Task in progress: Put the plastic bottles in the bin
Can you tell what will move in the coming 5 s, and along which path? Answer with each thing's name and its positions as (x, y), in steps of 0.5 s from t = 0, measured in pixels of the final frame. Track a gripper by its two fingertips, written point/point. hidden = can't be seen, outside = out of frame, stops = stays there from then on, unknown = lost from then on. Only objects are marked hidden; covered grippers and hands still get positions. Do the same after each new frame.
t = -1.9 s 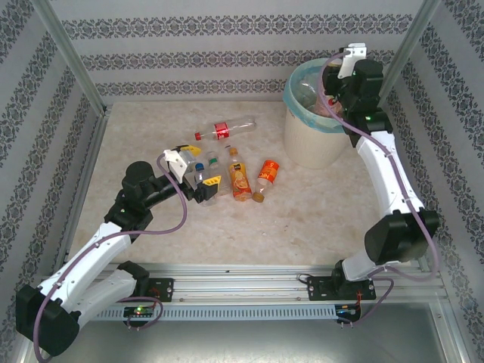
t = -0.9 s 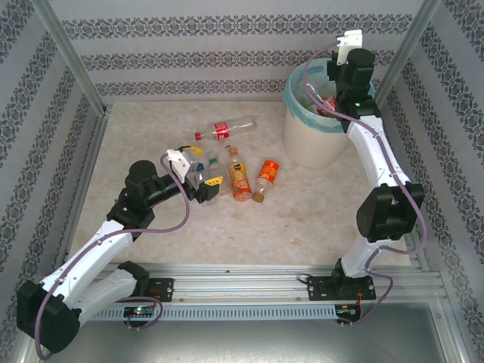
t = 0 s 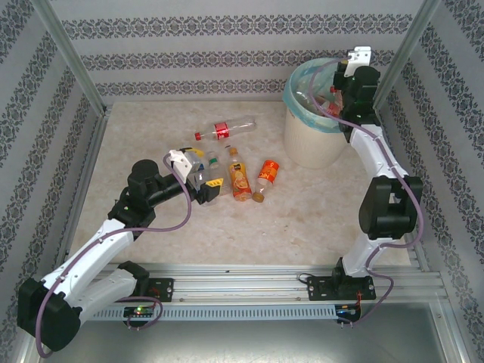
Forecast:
pink-orange labelled bottle: (345, 98) (346, 98) (338, 98) (334, 96) stops
clear bottle with blue cap: (204, 185) (204, 185) (204, 185) (204, 185) (204, 185) (204, 185) (204, 185) (204, 185) hidden hidden (187, 157)
robot's left gripper: (205, 155)/(223, 179) (207, 157)/(225, 182) (208, 158)/(226, 183) (210, 159)/(227, 184) (209, 158)/(227, 184) (202, 141)/(225, 156) (191, 171)/(216, 174) (193, 192)/(215, 191) (194, 196)/(211, 196) (193, 196)/(206, 195) (180, 176)/(193, 175)
robot's right gripper: (346, 61)/(355, 61) (345, 70)/(353, 70) (330, 73)/(347, 72) (318, 64)/(336, 63) (314, 82)/(322, 82) (319, 66)/(336, 66) (292, 140)/(309, 137) (284, 153)/(301, 151) (279, 154)/(297, 152) (280, 154)/(297, 152) (276, 154)/(292, 152)

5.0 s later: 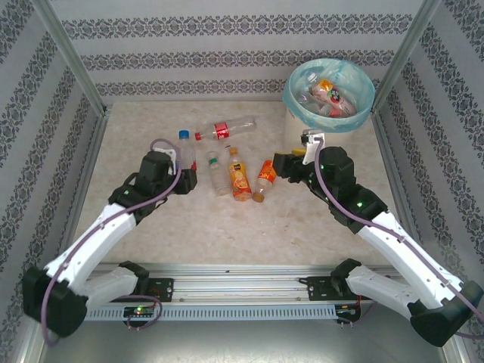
clear bottle with blue cap: (187, 157) (216, 160) (222, 168) (225, 169) (232, 169) (309, 98) hidden hidden hidden hidden hidden
robot's left gripper: (180, 175)/(193, 175) (207, 174)/(216, 181) (215, 180)/(222, 190) (216, 182)/(224, 192) (208, 174)/(225, 195) (194, 163)/(218, 187) (193, 165)/(217, 188) (204, 168)/(226, 189) stops
robot's right gripper: (275, 154)/(292, 152) (235, 157)/(249, 148) (224, 154)/(235, 146) (226, 150)/(233, 145) (231, 148)/(237, 145) (307, 76)/(317, 73) (331, 62)/(342, 60) (347, 74)/(357, 73) (343, 80)/(349, 80) (339, 87)/(346, 86) (340, 88)/(347, 87)

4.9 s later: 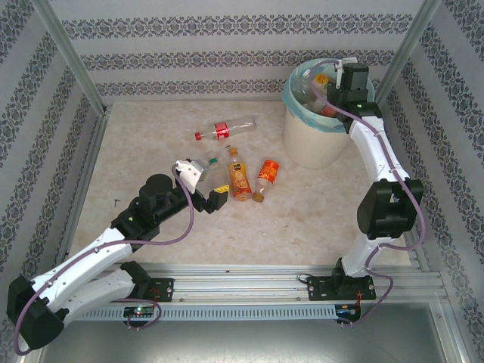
clear bottle with white cap and green label: (218, 175) (218, 175) (218, 175) (218, 175) (216, 175) (213, 174) (212, 174) (212, 170) (220, 154) (231, 168) (237, 175)
robot's left gripper: (205, 166)/(228, 186) (204, 166)/(227, 185) (201, 160)/(227, 172) (197, 166)/(221, 166) (206, 176)/(227, 175) (202, 180)/(221, 179) (202, 181)/(219, 181) (201, 176)/(214, 177) (212, 159)/(222, 168) (226, 171)/(231, 185) (232, 178)/(235, 193)
robot's right gripper: (339, 88)/(346, 88) (338, 87)/(353, 87) (339, 69)/(363, 69) (303, 120)/(324, 118) (297, 143)/(317, 140) (299, 150)/(320, 148) (299, 151)/(319, 149) (295, 151)/(315, 149) (262, 143)/(275, 134) (236, 160)/(247, 145) (232, 163)/(238, 153)

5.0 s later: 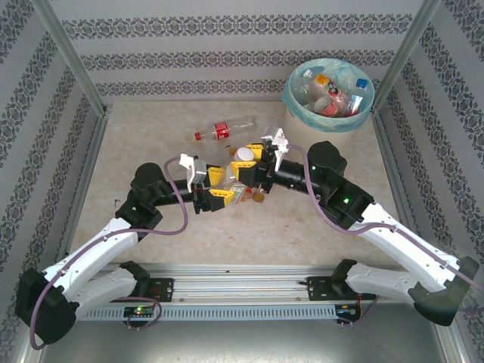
clear bottle with white cap and green label: (237, 175) (244, 172) (319, 104) (329, 101) (323, 105) (322, 106) (324, 108) stops
robot's left gripper: (232, 178)/(235, 193) (223, 164)/(233, 193) (218, 139)/(237, 160) (244, 131)/(262, 147) (244, 142)/(262, 158) (242, 142)/(261, 157) (242, 143)/(262, 157) (239, 144)/(259, 158) (232, 144)/(256, 153) (228, 164)/(254, 168) (225, 175)/(248, 177)
robot's right gripper: (232, 163)/(238, 153) (237, 158)/(244, 148) (323, 82)/(338, 79) (332, 78)/(345, 76) (337, 93)/(349, 91) (335, 101)/(348, 99) (341, 80)/(362, 79) (334, 93)/(342, 93) (329, 90)/(343, 91) (349, 127)/(366, 128) (349, 143)/(368, 145)

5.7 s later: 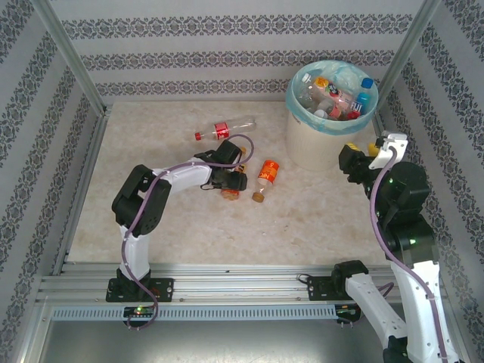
orange juice bottle with orange cap: (234, 175) (230, 163) (226, 150) (223, 151) (224, 157) (231, 167) (232, 169) (289, 122) (327, 96) (335, 102) (341, 108)
robot's left gripper: (227, 184)/(241, 185) (223, 159)/(236, 162) (222, 155)/(232, 164) (224, 165)/(232, 176) (224, 164)/(232, 176) (231, 174)/(237, 187) (231, 174)/(238, 192) (220, 167)/(236, 198) (216, 164)/(234, 193) (212, 163)/(231, 192) (210, 163)/(230, 191)
robot's right gripper: (348, 143)/(367, 145) (325, 136)/(345, 137) (268, 151)/(282, 138) (234, 166)/(242, 145) (231, 158)/(242, 140) (238, 147)/(250, 131) (238, 144)/(240, 141) (260, 128)/(267, 123) (356, 47)/(368, 46) (352, 74)/(361, 73) (350, 76)/(359, 75)

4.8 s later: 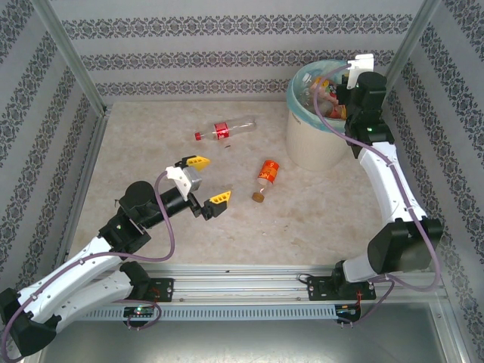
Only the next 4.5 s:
pink-orange labelled bottle: (330, 91) (335, 79) (326, 87) (323, 90) (327, 92) stops
robot's left gripper: (211, 163)/(230, 191) (210, 164)/(230, 192) (211, 164)/(231, 192) (209, 164)/(230, 192) (209, 166)/(229, 193) (208, 166)/(229, 193) (209, 166)/(229, 193) (207, 166)/(228, 193) (212, 163)/(234, 184) (241, 171)/(261, 181)
robot's right gripper: (352, 76)/(361, 76) (348, 84)/(356, 83) (347, 88)/(356, 87) (334, 85)/(351, 84) (346, 99)/(347, 99) (346, 98)/(348, 98) (332, 83)/(339, 83) (321, 93)/(327, 93) (317, 88)/(333, 89) (338, 99)/(361, 99)

